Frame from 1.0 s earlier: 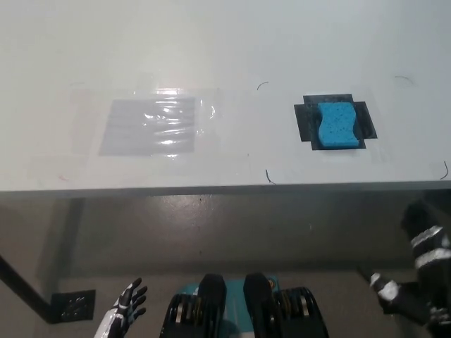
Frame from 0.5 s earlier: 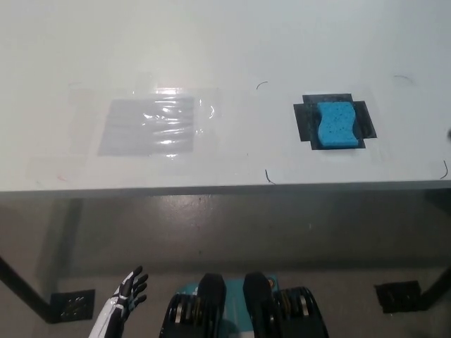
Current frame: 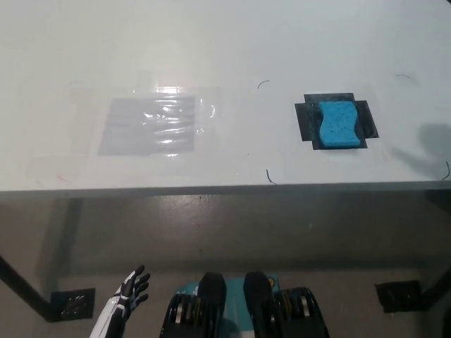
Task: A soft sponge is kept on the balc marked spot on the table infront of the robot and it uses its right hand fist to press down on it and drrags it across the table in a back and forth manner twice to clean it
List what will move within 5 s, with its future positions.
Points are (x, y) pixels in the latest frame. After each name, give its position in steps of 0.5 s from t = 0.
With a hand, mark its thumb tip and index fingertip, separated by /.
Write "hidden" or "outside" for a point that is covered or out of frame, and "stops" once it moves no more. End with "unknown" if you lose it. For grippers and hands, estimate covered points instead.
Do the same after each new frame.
blue sponge: (338, 125) (338, 125) (338, 125) (344, 127) (344, 129) (309, 133) (229, 151) (224, 154) (294, 141) (378, 132) hidden
right robot hand: (447, 1)/(450, 0) (323, 0)/(366, 0) (288, 87)/(326, 82) (297, 99)/(322, 95) (301, 101)/(339, 101) (265, 106)/(302, 105) (180, 131)/(218, 124) (173, 136)/(211, 126) (252, 123)/(286, 115) (347, 115)/(373, 107) outside

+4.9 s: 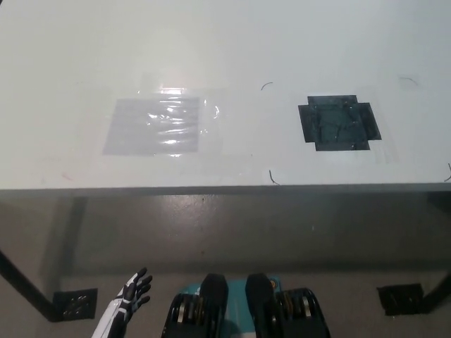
blue sponge: hidden hidden hidden (354, 134) (340, 135) stops
left robot hand: (135, 279)/(146, 268) (135, 278)/(145, 267) (136, 277)/(145, 266) (136, 277)/(146, 266) (137, 277)/(147, 267) (137, 278)/(147, 268) (137, 280)/(147, 269) (137, 281)/(147, 272) (140, 274)/(150, 264) (144, 258)/(154, 247) (145, 251)/(156, 239)
right robot hand: outside outside (401, 115)/(417, 109) (325, 118)/(355, 108) (311, 119)/(340, 108) (309, 121)/(326, 94) (325, 101)/(355, 78) (360, 157)/(396, 111) (362, 243)/(399, 184) (334, 310)/(366, 253) (319, 301)/(350, 247)

